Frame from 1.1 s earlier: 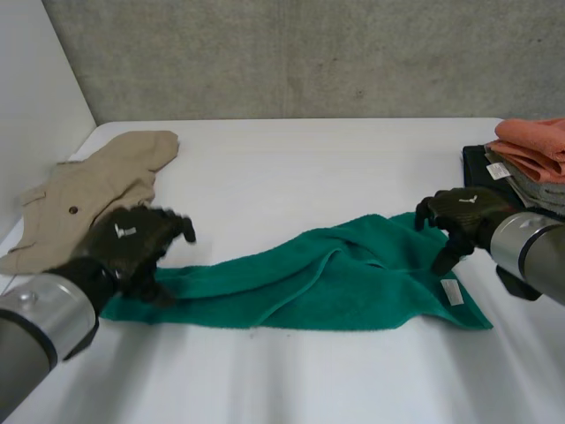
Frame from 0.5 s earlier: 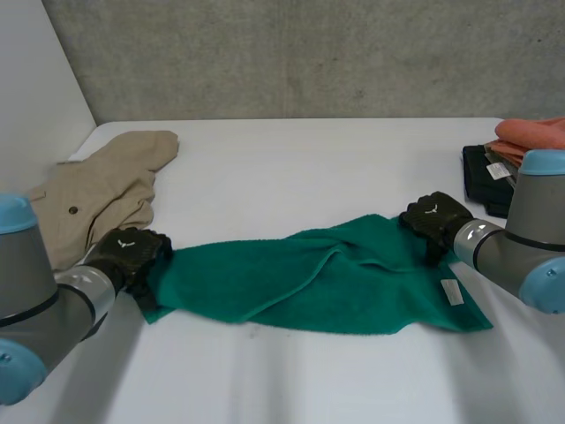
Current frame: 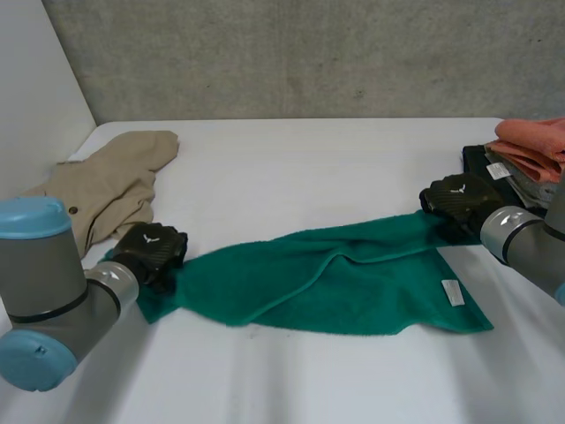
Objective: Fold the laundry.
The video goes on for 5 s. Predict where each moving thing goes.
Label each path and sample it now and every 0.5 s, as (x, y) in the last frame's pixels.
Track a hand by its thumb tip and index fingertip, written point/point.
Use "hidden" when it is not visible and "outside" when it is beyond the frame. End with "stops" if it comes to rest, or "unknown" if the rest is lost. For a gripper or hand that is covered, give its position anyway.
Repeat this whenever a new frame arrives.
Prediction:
green towel: (315, 278) (311, 50) (294, 204) (288, 252) (287, 248) (274, 227) (277, 228) (262, 193) (273, 243) (284, 241) (267, 226)
left black-gloved robot hand: (168, 288)/(180, 263) outside (153, 257)/(168, 221) (154, 285)/(162, 256) (153, 293)/(166, 261) (116, 209)/(126, 190) (142, 196)/(154, 182) (146, 207)/(156, 179) (162, 240)/(173, 196) (184, 280)/(193, 244) (138, 228)/(142, 200)
right black-gloved robot hand: (440, 233)/(426, 212) outside (426, 258)/(411, 237) (424, 258)/(410, 237) (437, 250)/(422, 228) (482, 201)/(464, 178) (455, 161)/(441, 142) (440, 151)/(428, 131) (424, 225)/(409, 207) (428, 244)/(413, 219) (483, 219)/(459, 193)

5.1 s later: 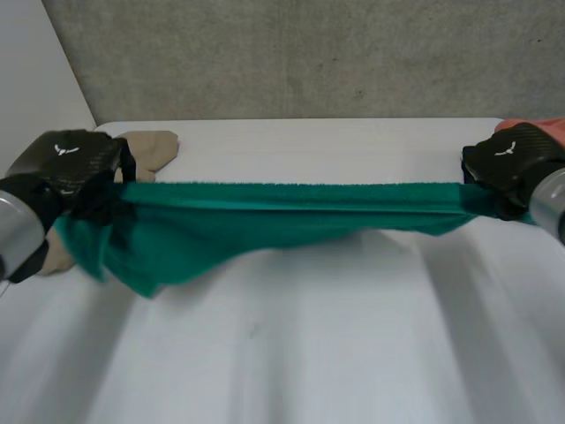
green towel: (262, 223) (272, 123) (282, 106) (288, 228) (288, 231) (288, 229) (295, 264) (292, 189) (286, 84) (305, 202) (316, 273)
left black-gloved robot hand: (125, 213)/(129, 186) (137, 146)/(145, 120) (154, 145)/(165, 119) (149, 260)/(158, 225) (133, 273)/(137, 235) (136, 259)/(143, 235) (94, 260)/(102, 237) (96, 187)/(104, 165) (112, 95)/(119, 74) (125, 217)/(141, 192) (133, 290)/(154, 263)
right black-gloved robot hand: (496, 212)/(470, 186) (478, 131)/(461, 103) (451, 121)/(440, 95) (433, 240)/(419, 216) (439, 248)/(425, 223) (442, 250)/(427, 225) (518, 246)/(500, 222) (509, 183)/(494, 160) (474, 107)/(464, 83) (488, 212)/(472, 190) (496, 276)/(477, 254)

